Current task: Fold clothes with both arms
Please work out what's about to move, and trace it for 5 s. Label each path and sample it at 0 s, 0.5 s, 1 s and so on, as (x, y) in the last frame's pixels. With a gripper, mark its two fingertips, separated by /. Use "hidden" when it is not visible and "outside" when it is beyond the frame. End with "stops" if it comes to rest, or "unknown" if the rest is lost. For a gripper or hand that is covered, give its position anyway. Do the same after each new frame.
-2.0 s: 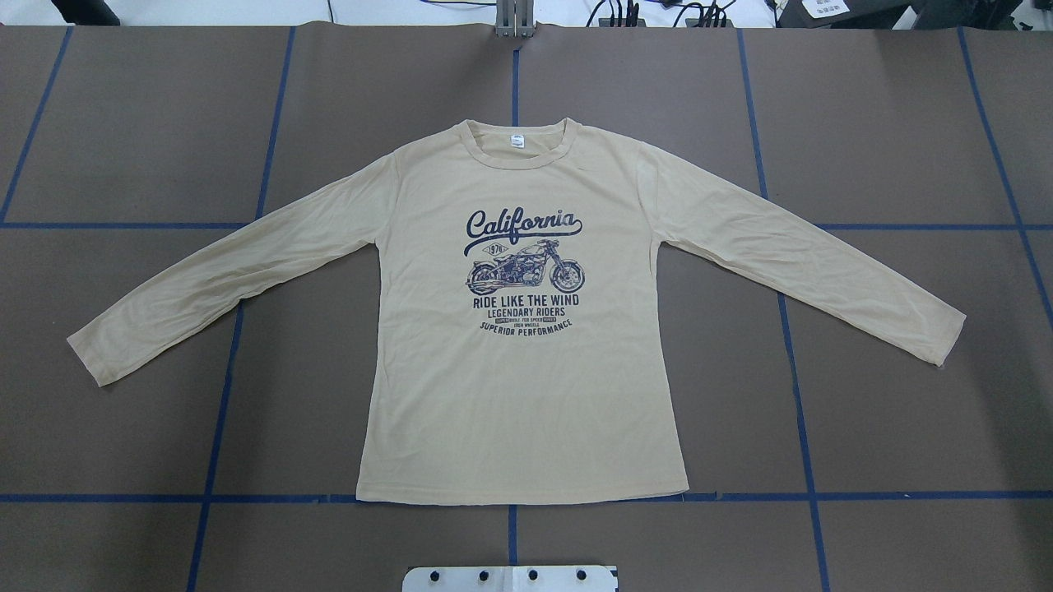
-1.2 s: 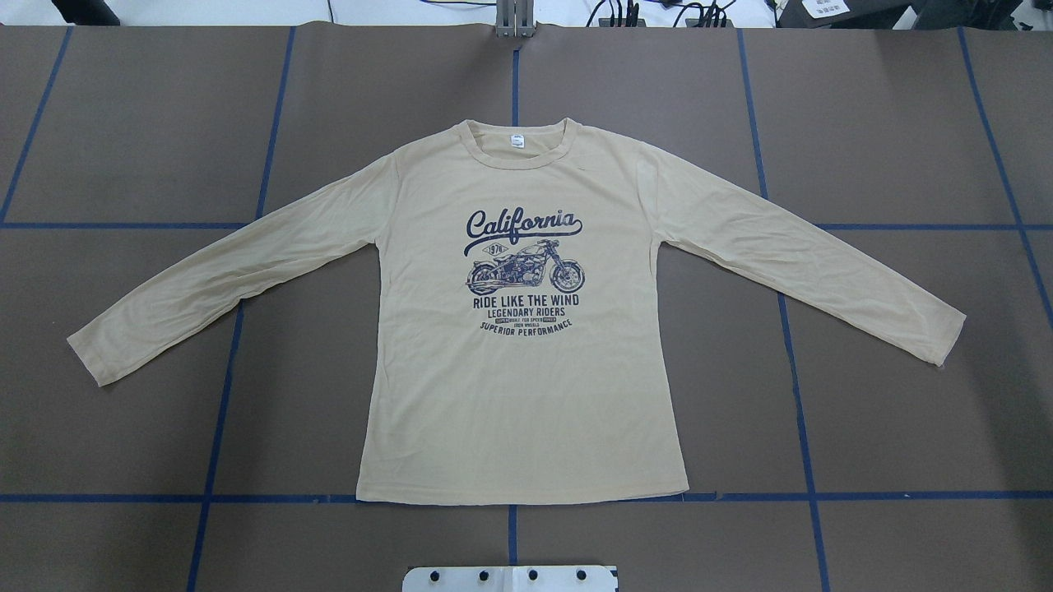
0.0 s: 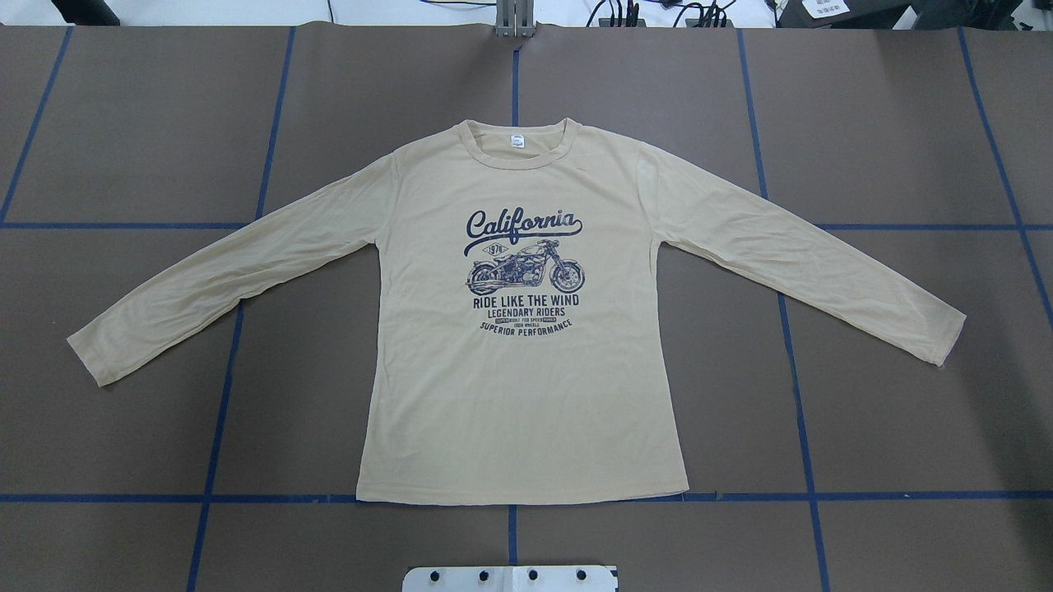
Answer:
robot's right gripper: outside outside (1022, 256)/outside (946, 291)/(998, 285) (940, 311)/(981, 305) (937, 316)/(971, 311) (936, 317)/(967, 312) (936, 319)/(963, 314) (940, 318)/(955, 315) (939, 310)/(941, 309) (926, 274)/(927, 273)

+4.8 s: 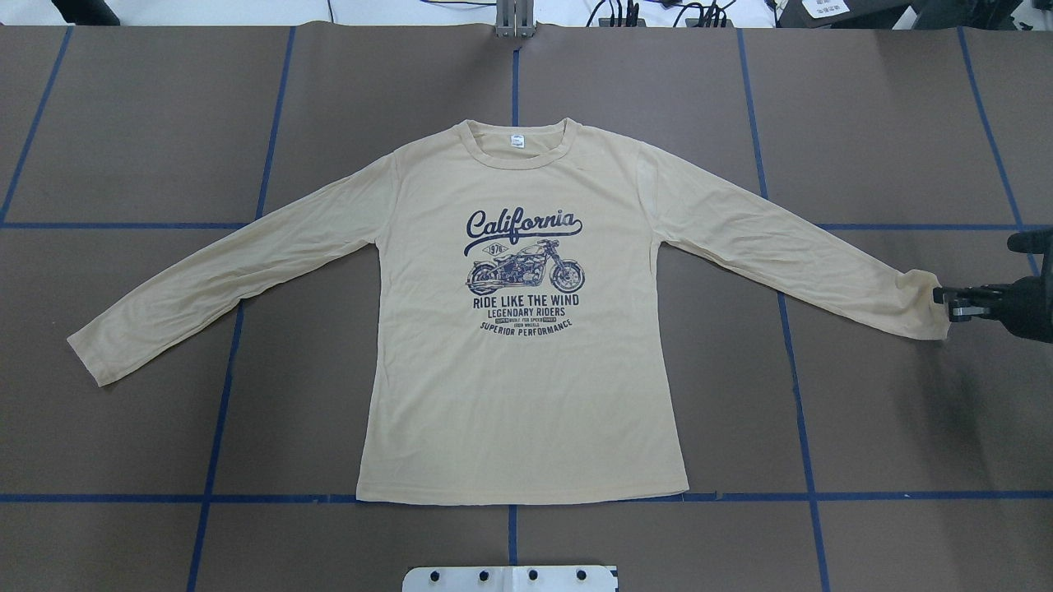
cream long-sleeved printed shirt: (518, 309) (515, 308) (506, 307) (497, 307) (489, 308) stops
robot's left gripper: outside outside outside outside outside outside outside outside outside outside (15, 274)/(69, 291)
robot's right gripper: (933, 295)/(934, 295) (906, 247)/(907, 246) (766, 151)/(768, 151) (578, 99)/(580, 99) (459, 113)/(461, 114) (410, 146)/(412, 146) (347, 146)/(387, 156) (346, 125)/(414, 138) (489, 114)/(560, 116) (737, 139)/(813, 124) (938, 181)/(1009, 158)

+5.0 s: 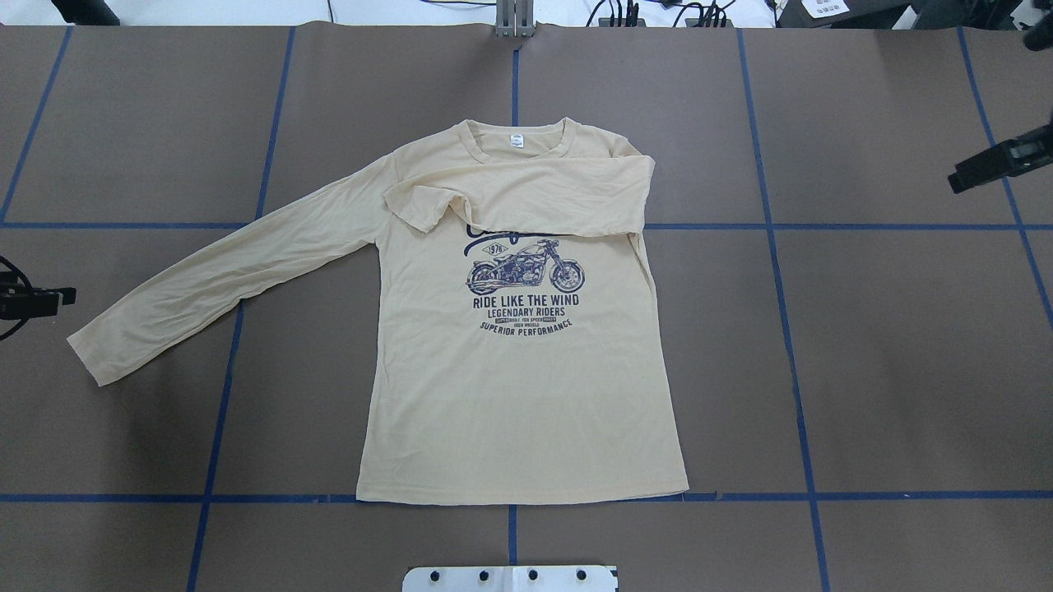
cream long-sleeved printed shirt: (487, 311) (487, 311) (487, 311) (487, 311) (487, 311) (487, 311) (490, 311) (499, 311) (508, 311) (515, 312) (517, 314)
robot's left gripper: (17, 277)/(71, 293) (37, 306)/(82, 319) (56, 324)/(91, 334) (68, 333)/(97, 343) (84, 340)/(93, 343) (94, 338)/(95, 338) (106, 302)/(107, 302) (221, 217)/(222, 217) (356, 145)/(357, 146) (497, 102)/(498, 102) (577, 136)/(578, 136)
robot's right gripper: (946, 184)/(1016, 161) (1018, 209)/outside stops

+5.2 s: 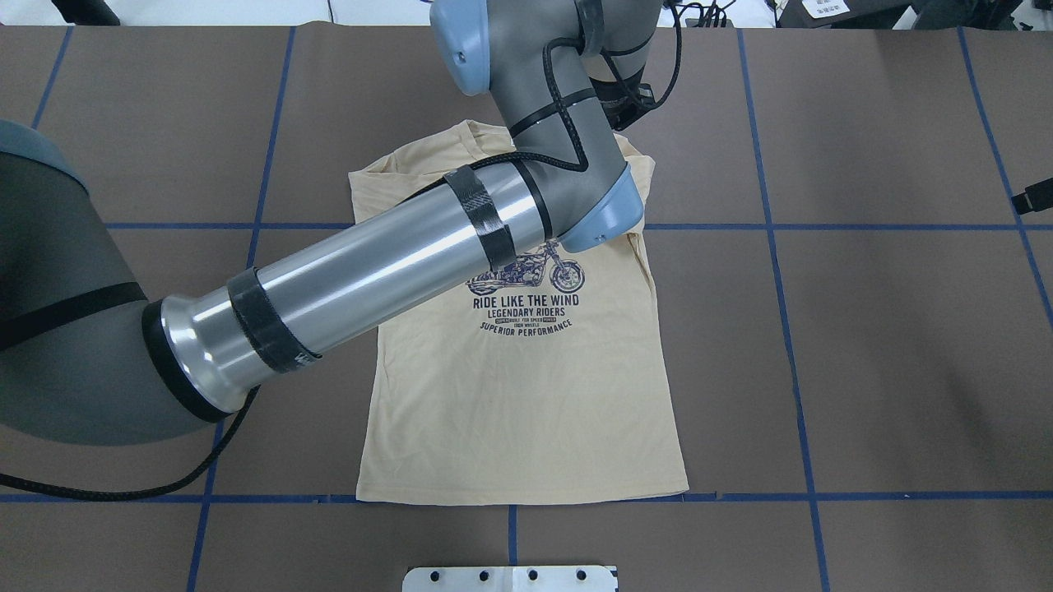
robot's left gripper: (593, 144)/(595, 144) (615, 166)/(651, 155) (597, 163)/(665, 154) (468, 210)/(534, 215) (321, 275)/(387, 288) (299, 388)/(362, 396) (326, 471)/(375, 475) (356, 498)/(388, 501) (363, 495)/(387, 497) (369, 491)/(370, 491) (370, 483)/(371, 483)
robot's right gripper: (1016, 205)/outside (1015, 206)/outside (982, 196)/(1051, 180) (837, 250)/(907, 246) (721, 363)/(792, 364) (696, 411)/(767, 411) (696, 413)/(767, 413) (696, 414)/(766, 413) (695, 415)/(766, 414) (694, 415)/(765, 415) (681, 415)/(750, 414)

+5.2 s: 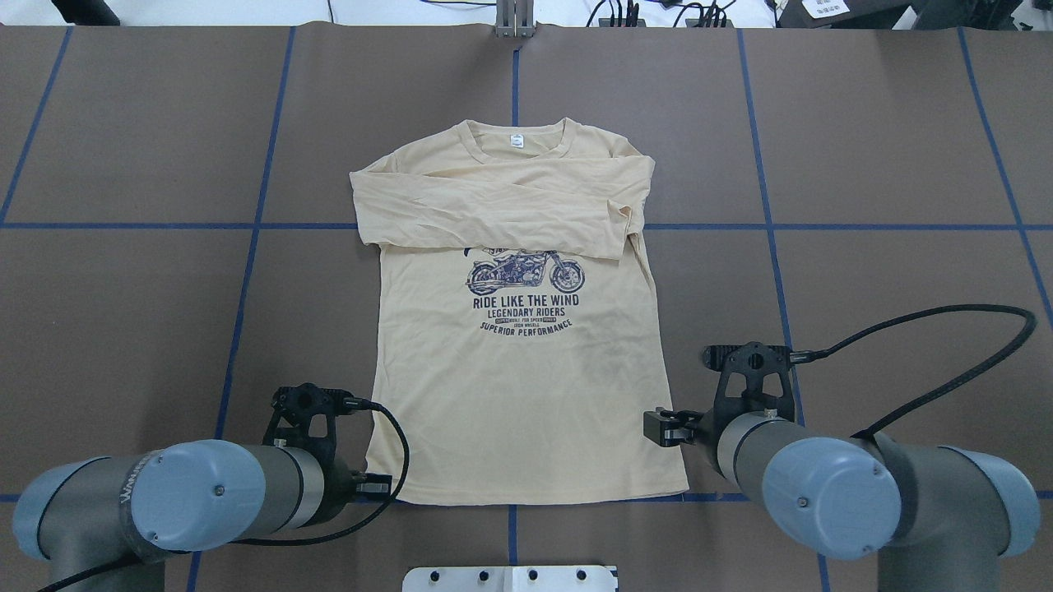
cream long-sleeved printed shirt: (517, 314) (517, 314) (517, 314) (517, 314) (517, 314) (517, 314) (517, 314) (519, 331) (525, 366) (530, 401) (527, 372)
robot's left gripper: (371, 482)/(371, 482) (372, 482)/(372, 482) (372, 482)/(372, 482) (371, 483)/(371, 483) (369, 483)/(369, 483) (368, 483)/(369, 483) (369, 483)/(369, 483) (368, 484)/(369, 484) (344, 512)/(344, 512) (331, 550)/(331, 550) (367, 479)/(368, 479)
robot's right gripper: (662, 416)/(729, 415) (642, 445)/(697, 445) (655, 464)/(689, 464) (667, 472)/(695, 471) (663, 478)/(689, 477) (666, 482)/(690, 481) (672, 482)/(681, 482) (671, 472)/(672, 472) (701, 486)/(702, 486) (746, 549)/(747, 549) (690, 463)/(691, 463)

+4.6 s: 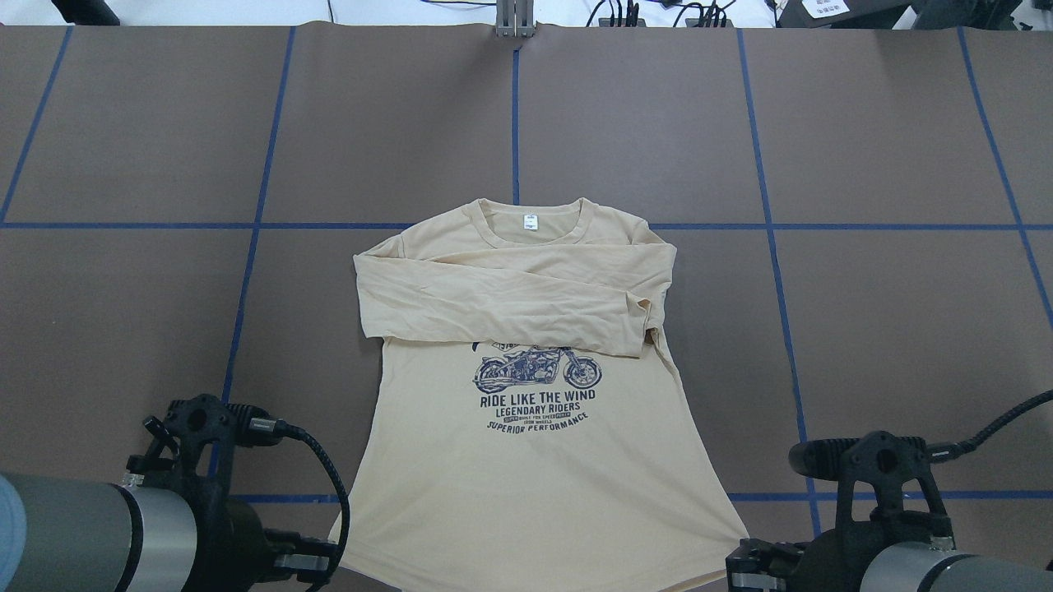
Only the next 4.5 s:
cream long-sleeved printed shirt: (531, 409) (525, 360) (522, 326) (522, 318) (522, 311) (522, 304) stops
robot's left gripper: (333, 548)/(333, 549) (374, 447)/(374, 447) (351, 332)/(351, 332) (359, 276)/(359, 276) (370, 243)/(371, 243) (383, 228)/(383, 228) (384, 218)/(384, 218) (378, 208)/(380, 207) (359, 206)/(402, 208) (340, 296)/(397, 300)
robot's right gripper: (744, 544)/(745, 544) (677, 432)/(679, 432) (676, 316)/(677, 316) (675, 261)/(676, 261) (668, 232)/(669, 232) (651, 228)/(652, 228) (663, 213)/(664, 213) (669, 207)/(670, 207) (656, 198)/(697, 201) (658, 195)/(720, 196)

